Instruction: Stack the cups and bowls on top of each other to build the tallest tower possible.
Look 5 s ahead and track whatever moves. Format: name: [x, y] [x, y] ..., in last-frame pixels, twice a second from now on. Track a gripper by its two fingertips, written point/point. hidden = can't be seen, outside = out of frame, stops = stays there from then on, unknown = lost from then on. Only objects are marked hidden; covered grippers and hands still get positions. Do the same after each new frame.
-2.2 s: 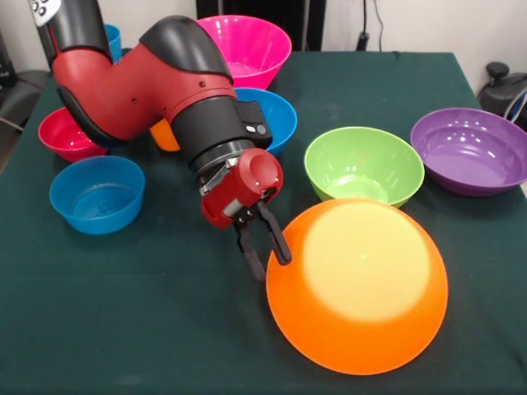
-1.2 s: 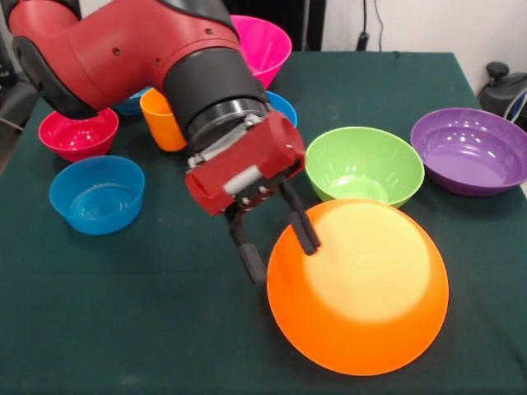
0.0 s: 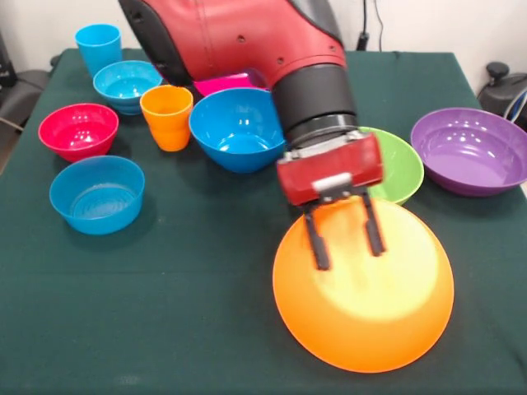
robot gripper: [324, 268]/[379, 253] [270, 255]/[324, 244] [262, 227]/[316, 218] [271, 195]/[326, 188] [282, 183]/[334, 176] [294, 186]/[344, 179] [305, 189]/[354, 184] [306, 187]/[353, 183] [303, 188]/[350, 184] [301, 189]/[347, 186] [302, 194]/[348, 191]

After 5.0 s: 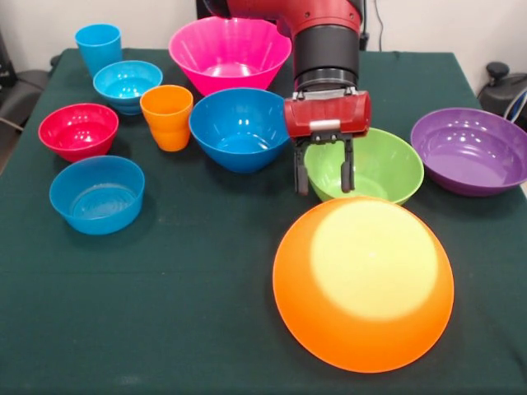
large orange bowl: [363, 284] [363, 296] [356, 314] stops
robot gripper: [302, 194]/[348, 191] [303, 209]/[349, 206] [298, 224]/[343, 223] [299, 230]/[345, 228] [318, 228]/[365, 224] [342, 220]/[392, 216] [362, 203]/[411, 200] [377, 174]/[425, 174] [396, 152]/[441, 153] [364, 130]/[404, 133] [293, 98]/[331, 103]

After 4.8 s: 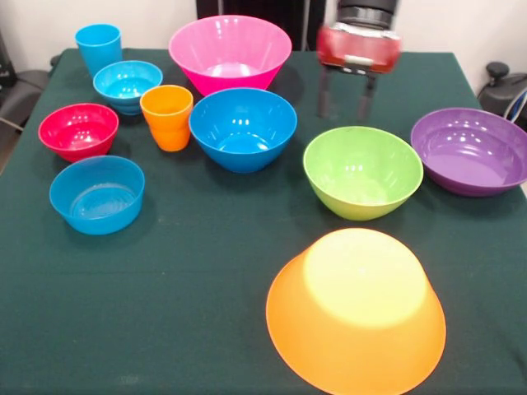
robot gripper: [324, 116]/[362, 120] [248, 70]/[285, 78] [264, 30]/[296, 38] [282, 14]/[313, 21] [278, 11]/[307, 18] [273, 15]/[301, 22] [269, 23]/[299, 30] [267, 32]/[296, 40] [266, 44]/[296, 52] [266, 49]/[296, 55] [268, 49]/[298, 56]

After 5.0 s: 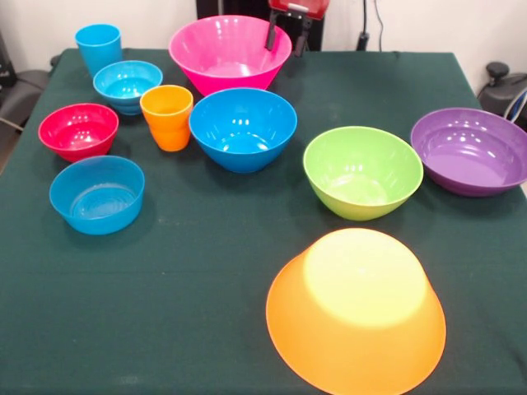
large pink bowl: [231, 58] [231, 58] [231, 58] [231, 58] [233, 58] [237, 59] [240, 59] [239, 58] [238, 55] [246, 52] [240, 53]
robot gripper: [268, 49]/[298, 56] [271, 53]/[301, 60] [273, 59]/[302, 66] [275, 60]/[306, 67] [279, 58]/[310, 65] [283, 59]/[314, 66] [287, 59]/[303, 63] [287, 57]/[300, 60] [286, 50]/[298, 55] [292, 42]/[303, 47] [288, 44]/[301, 50]

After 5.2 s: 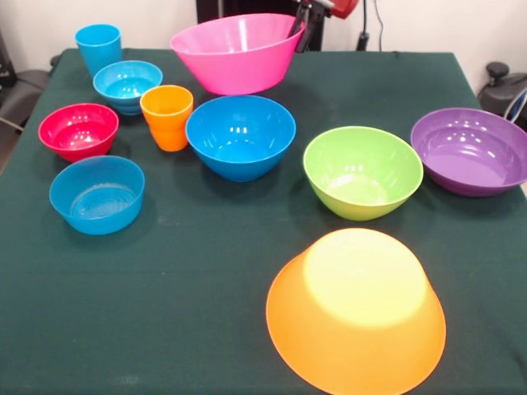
large pink bowl: [238, 53] [236, 46] [243, 48] [252, 48] [276, 59] [319, 101] [361, 154] [348, 186] [372, 215] [410, 225] [420, 229]
robot gripper: [287, 44]/[300, 52] [283, 42]/[297, 50] [295, 44]/[309, 54] [308, 49]/[323, 59] [337, 62]/[352, 72] [386, 104]/[401, 114] [431, 160]/[445, 169] [420, 202]/[435, 211] [448, 235]/[463, 242] [487, 244]/[502, 251] [498, 246]/[513, 254]

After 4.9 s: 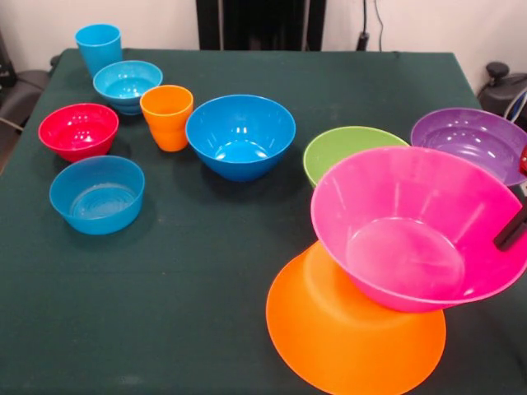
large pink bowl: [420, 229] [421, 230] [417, 231] [396, 235] [378, 240] [385, 250] [391, 252] [396, 254] [397, 255] [394, 256] [391, 255]
robot gripper: [498, 246]/[513, 253] [497, 248]/[512, 255] [494, 253]/[509, 260] [474, 258]/[489, 265] [457, 267]/[473, 273] [465, 274]/[480, 280] [471, 274]/[486, 280] [477, 274]/[492, 280] [479, 274]/[494, 280] [475, 274]/[491, 280] [472, 273]/[488, 279]

